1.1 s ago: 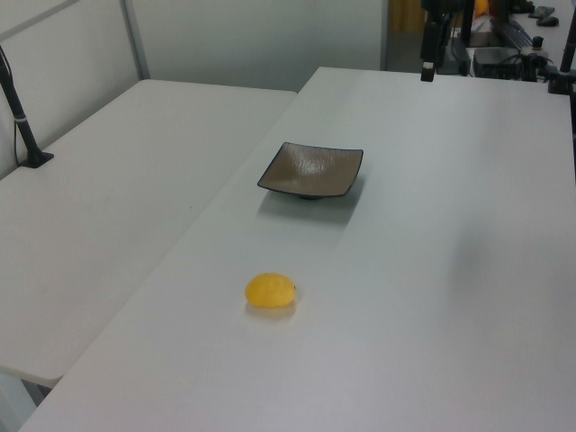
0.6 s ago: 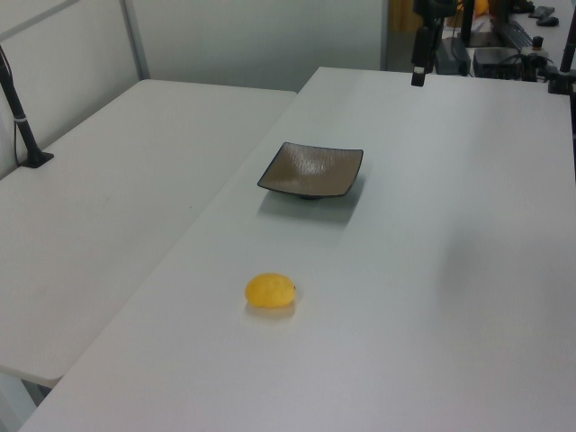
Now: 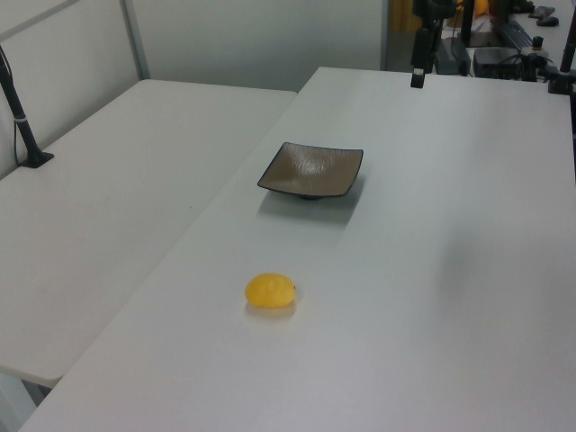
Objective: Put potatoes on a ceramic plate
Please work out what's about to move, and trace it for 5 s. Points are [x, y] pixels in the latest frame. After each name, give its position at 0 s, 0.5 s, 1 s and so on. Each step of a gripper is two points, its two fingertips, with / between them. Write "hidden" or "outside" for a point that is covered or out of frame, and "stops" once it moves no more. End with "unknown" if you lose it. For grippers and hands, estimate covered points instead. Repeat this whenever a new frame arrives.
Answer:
yellow potato: [270, 291] [270, 291] [270, 291] [270, 291] [270, 291] [270, 291] [270, 291] [270, 290] [267, 280] [264, 227] [294, 146]
gripper: [425, 75]/[417, 89] [402, 91]/[393, 105] [361, 106]/[351, 121] [315, 146]/[299, 165] [291, 203]/[273, 225] [282, 240]/[265, 265] [279, 261]/[264, 289] [282, 276]/[268, 305] [277, 285]/[267, 304] [266, 232]/[255, 248] [302, 143]/[292, 156]

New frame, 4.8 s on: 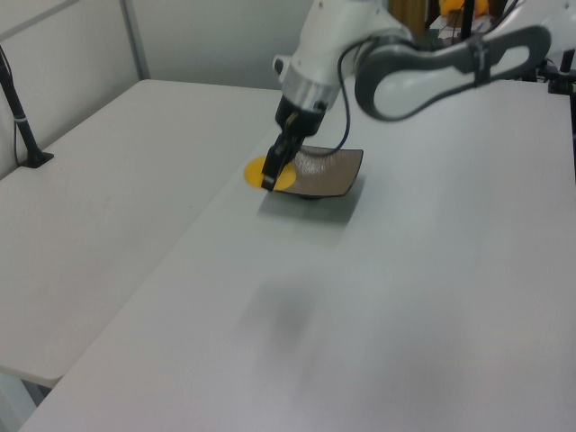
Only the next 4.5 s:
yellow potato: [270, 173] [324, 114] [333, 109] [321, 126] [307, 155] [307, 172] stops
gripper: [278, 176]/[266, 190] [329, 116]/[325, 128] [348, 105]/[347, 117] [323, 127]/[320, 140] [312, 154]/[307, 167] [312, 169]/[304, 185] [310, 142]/[300, 161] [351, 81]/[341, 96] [427, 48]/[420, 62] [446, 59]/[435, 72]

